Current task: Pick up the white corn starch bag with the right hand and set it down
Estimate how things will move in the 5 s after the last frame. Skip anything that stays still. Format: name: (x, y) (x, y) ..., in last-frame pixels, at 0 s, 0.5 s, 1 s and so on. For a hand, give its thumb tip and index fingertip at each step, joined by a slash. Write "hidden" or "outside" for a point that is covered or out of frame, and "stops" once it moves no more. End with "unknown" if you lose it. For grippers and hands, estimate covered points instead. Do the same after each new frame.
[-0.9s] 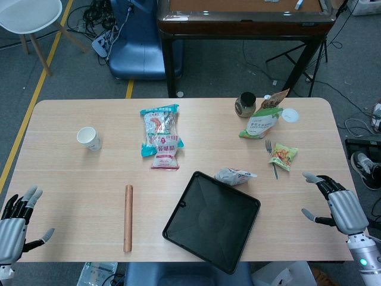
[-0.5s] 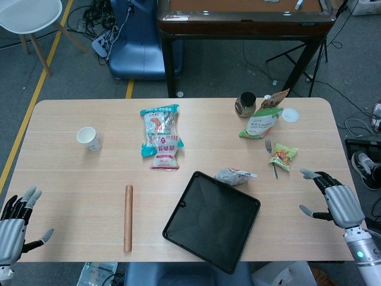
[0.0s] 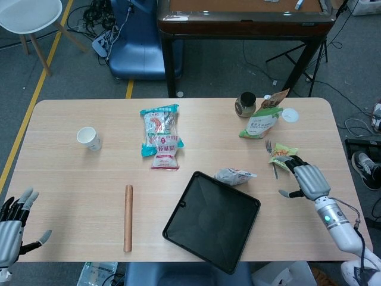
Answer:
white corn starch bag: (233, 176) (233, 176) (232, 177) (231, 174) (234, 169) (238, 167) (234, 175) (227, 180) (224, 175) (227, 176) (227, 173)
right robot hand: (279, 191)/(274, 157) (255, 187)/(249, 155) (240, 185)/(233, 157) (236, 181)/(230, 160) (239, 174)/(233, 159) (247, 171)/(240, 157) (242, 175)/(235, 163) (230, 177)/(225, 165) (226, 170)/(219, 162) (229, 173)/(222, 165) (230, 170)/(223, 162)

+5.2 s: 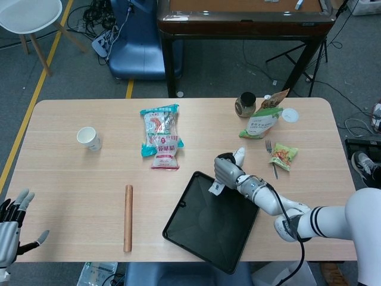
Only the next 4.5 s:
white corn starch bag: (227, 172) (228, 175) (229, 172) (228, 170) (228, 165) (230, 167) (231, 175) (231, 181) stops
left robot hand: (48, 231)/(33, 193) (48, 231)/(33, 194) (49, 231)/(35, 193) (51, 230)/(38, 192) (53, 229)/(40, 191) (55, 230)/(43, 192) (55, 230)/(44, 192) (56, 230)/(45, 192) (57, 230)/(46, 191) (55, 228)/(43, 189)
right robot hand: (230, 169)/(223, 161) (231, 172)/(225, 163) (232, 169)/(227, 160) (234, 169)/(227, 159) (236, 168)/(230, 155) (238, 171)/(232, 158) (240, 179)/(234, 168) (244, 183)/(236, 174) (254, 192)/(246, 178) (294, 187)/(289, 179)

